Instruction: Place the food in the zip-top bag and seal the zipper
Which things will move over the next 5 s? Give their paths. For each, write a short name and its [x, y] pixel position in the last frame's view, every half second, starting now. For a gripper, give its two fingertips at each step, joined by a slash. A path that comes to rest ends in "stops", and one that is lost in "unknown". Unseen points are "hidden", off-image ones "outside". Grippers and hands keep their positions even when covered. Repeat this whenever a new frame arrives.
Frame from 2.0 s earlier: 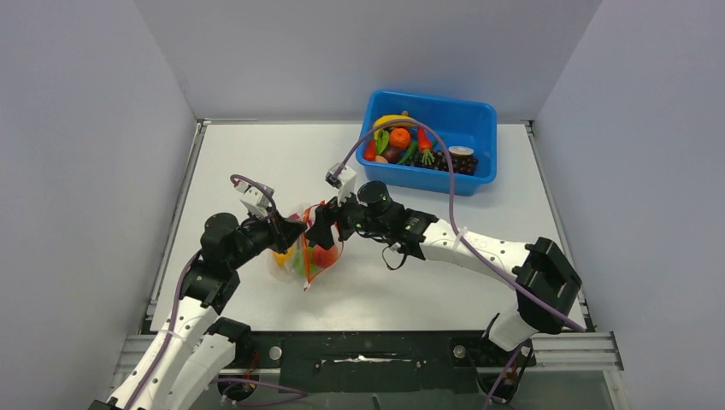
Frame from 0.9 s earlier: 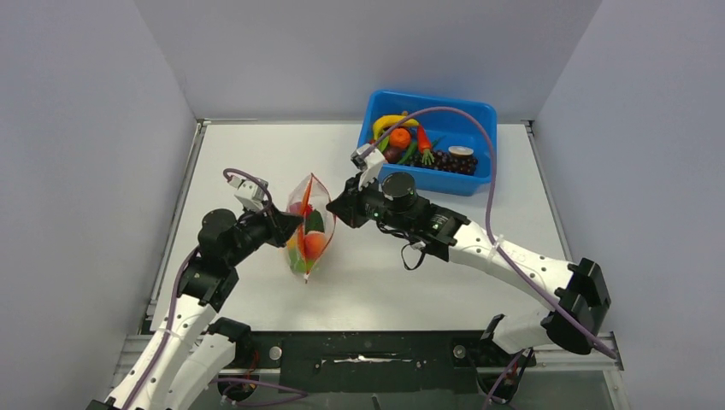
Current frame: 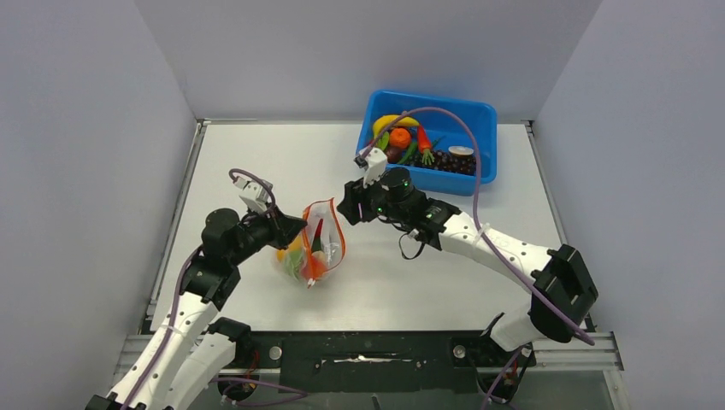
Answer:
red chili pepper: [370, 149] [370, 149] [370, 149] hidden hidden hidden [391, 129] [392, 134] [375, 172] [355, 225] [342, 247]
robot's right gripper: [341, 206]/[354, 198] [379, 152]/[395, 145] [371, 149]/[385, 143] [365, 156]/[379, 151] [368, 154]/[376, 151] [373, 154]/[381, 152] [390, 153]/[398, 149] [398, 153]/[406, 148] [369, 192]/[376, 185] [359, 246]/[364, 242] [344, 262]/[350, 259]

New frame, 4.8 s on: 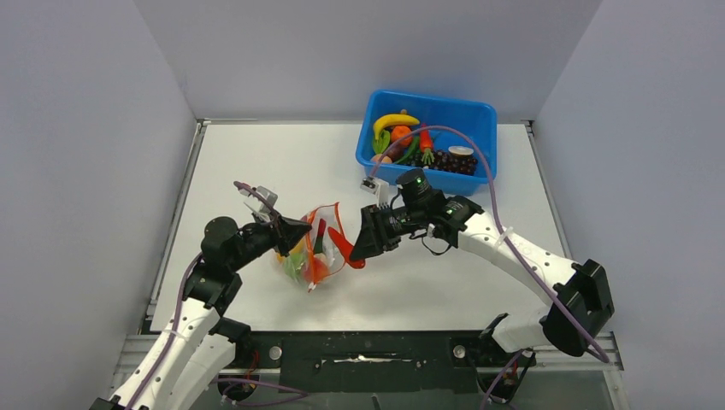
clear zip-top bag with orange zipper: [313, 246] [312, 247] [312, 248] [312, 250] [312, 250] [312, 250] [316, 248] [325, 247] [333, 243] [340, 236] [345, 233]
red chili pepper: [346, 247] [338, 247] [330, 247] [323, 247] [318, 247] [319, 246] [323, 244] [334, 241] [345, 236] [352, 228] [357, 224]
yellow bell pepper: [291, 251] [291, 252] [290, 253] [289, 254] [289, 255] [290, 254] [292, 252] [298, 247] [308, 244] [317, 239] [323, 236]
round green fruit: [296, 265] [296, 265] [296, 266] [297, 266] [297, 266] [298, 266] [300, 266] [305, 265] [314, 262] [322, 255] [327, 251]
orange-pink peach: [317, 270] [317, 271] [316, 272] [315, 273] [315, 274] [316, 273] [318, 273] [321, 272] [329, 267] [337, 260] [343, 256]
dark green avocado: [317, 245] [317, 245] [317, 245] [316, 246] [316, 246] [317, 246] [321, 246] [330, 248] [341, 246] [348, 239] [353, 235]
red apple: [316, 229] [316, 230] [315, 231] [315, 233] [315, 233] [316, 233] [317, 231] [319, 226] [330, 221] [337, 217] [342, 214]
robot's left gripper: [310, 224]/[310, 224] [312, 226]/[312, 226] [313, 226]/[313, 226] [314, 227]/[314, 227] [314, 226]/[314, 226] [315, 223]/[315, 223] [317, 223]/[317, 223] [305, 221]/[313, 231] [313, 246]/[318, 261] [322, 259]/[326, 274] [332, 263]/[338, 276]
robot's right gripper: [351, 258]/[357, 256] [332, 249]/[339, 247] [326, 240]/[333, 239] [327, 234]/[343, 227] [337, 234]/[350, 223] [334, 238]/[341, 233] [333, 237]/[339, 234] [352, 233]/[352, 233] [367, 216]/[367, 216] [372, 210]/[372, 210] [378, 206]/[378, 206]

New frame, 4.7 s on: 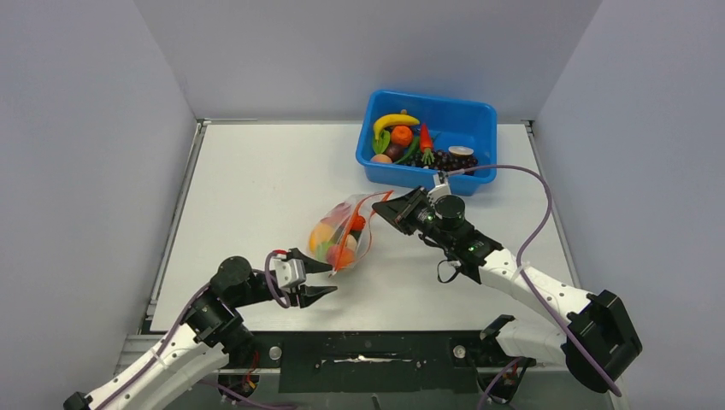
clear zip-top bag with orange zipper: [343, 233] [346, 233] [349, 233] [353, 235] [357, 237] [358, 238] stops
red chili pepper: [356, 224] [359, 223] [364, 225] [367, 230] [368, 235] [368, 237] [369, 238] [369, 239] [368, 240] [367, 242] hidden
yellow bell pepper: [322, 237] [324, 236] [328, 237] [331, 239] [331, 242] [331, 246] stops
red apple: [341, 215] [343, 214] [348, 214] [352, 218] [356, 223] [356, 226] [357, 228] stops
robot's left gripper: [334, 269]/[338, 284] [332, 262]/[338, 275] [344, 270]/[347, 278] [344, 271]/[344, 271] [339, 271]/[339, 271] [339, 272]/[339, 272] [339, 272]/[339, 272] [340, 273]/[340, 273] [337, 273]/[337, 273] stops
robot's right gripper: [376, 206]/[376, 206] [379, 206]/[379, 206] [380, 206]/[380, 206] [385, 215]/[393, 216] [388, 233]/[395, 219] [361, 267]/[360, 254] [343, 279]/[340, 267] [339, 275]/[338, 272] [340, 271]/[339, 269] [351, 263]/[350, 261] [357, 259]/[357, 257]

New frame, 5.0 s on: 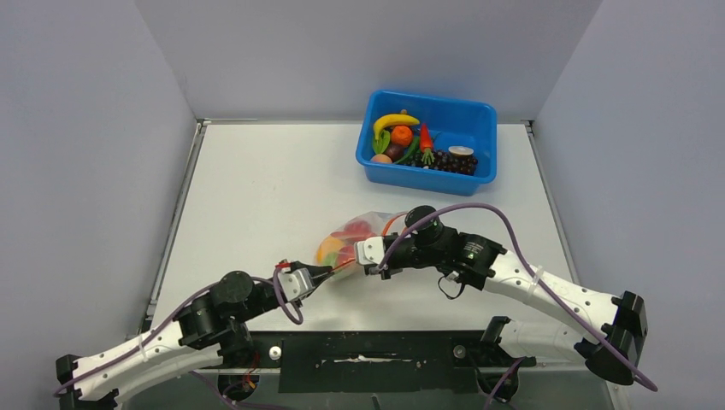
clear zip-top bag with orange zipper: [357, 243] [359, 245] [356, 252] [349, 258] [346, 262] [358, 263] [374, 259] [364, 252] [348, 236] [334, 239] [332, 239]
red chili pepper: hidden hidden hidden hidden hidden [379, 263] [389, 258] [381, 244] [364, 229] hidden hidden
yellow bell pepper: [330, 250] [331, 252] [330, 259] [331, 264] [331, 269] [342, 280] [360, 286] [358, 281] [350, 272] [342, 266] [340, 266]
round green fruit: [332, 262] [333, 263] [329, 276] [324, 277] [321, 278] [330, 279] [350, 276] [344, 269] [330, 257] [317, 257] [315, 257]
orange-pink peach: [348, 257] [349, 256] [343, 259] [336, 263] [331, 265] [340, 265] [356, 259] [352, 245] [333, 233] [318, 234] [317, 234]
dark green avocado: hidden hidden hidden [356, 273] [353, 275] [365, 278] [384, 275] [383, 267] [366, 245] [345, 229] [344, 229]
red apple: [358, 233] [359, 235] [357, 243] [356, 249] [355, 252] [373, 262] [395, 262] [390, 256] [382, 247] [368, 239] [367, 239]
robot's left gripper: [334, 269]/[335, 270] [345, 268]/[345, 268] [328, 265]/[328, 265] [319, 265]/[319, 265] [317, 266]/[317, 266] [318, 264]/[318, 264] [335, 255]/[335, 255] [325, 240]/[325, 240] [294, 224]/[294, 224] [276, 228]/[289, 225] [272, 208]/[295, 204]
robot's right gripper: [357, 259]/[357, 257] [357, 260]/[356, 258] [365, 251]/[365, 248] [379, 242]/[379, 240] [397, 233]/[398, 231] [412, 224]/[413, 222] [433, 212]/[434, 211] [407, 202]/[420, 189] [403, 199]/[433, 173] [399, 205]/[429, 185] [396, 197]/[428, 189]

